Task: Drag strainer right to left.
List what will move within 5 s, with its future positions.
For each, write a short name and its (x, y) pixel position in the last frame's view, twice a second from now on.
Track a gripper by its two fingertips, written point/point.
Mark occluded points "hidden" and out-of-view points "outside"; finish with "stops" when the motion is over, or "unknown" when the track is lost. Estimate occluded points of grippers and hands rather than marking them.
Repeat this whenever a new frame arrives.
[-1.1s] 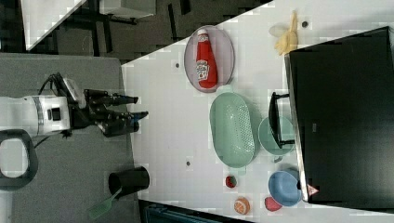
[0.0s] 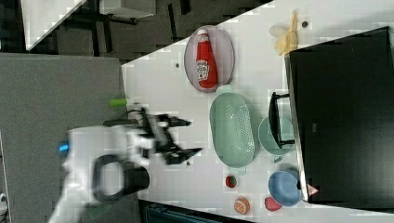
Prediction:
green oval strainer: (235, 129) (235, 129) (235, 129) (231, 130) (220, 131) (208, 132) (196, 134) (185, 135) (175, 137) (165, 138) (164, 137)
black two-finger gripper: (191, 123)/(203, 148) (207, 120)/(216, 145) (223, 117)/(229, 142) (227, 117)/(232, 141) (216, 121)/(220, 143) (205, 122)/(209, 144) (195, 124)/(197, 145) (184, 125)/(185, 146) (171, 126)/(174, 147) (159, 126)/(163, 148) (143, 117)/(147, 142)

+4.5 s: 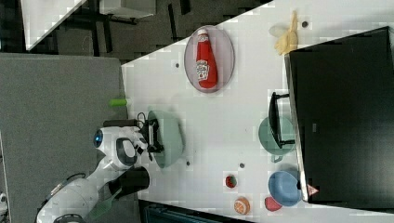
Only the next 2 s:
black two-finger gripper: (159, 126)/(164, 148) (143, 118)/(148, 142) (127, 109)/(132, 136) (111, 100)/(116, 130) (150, 116)/(166, 152)

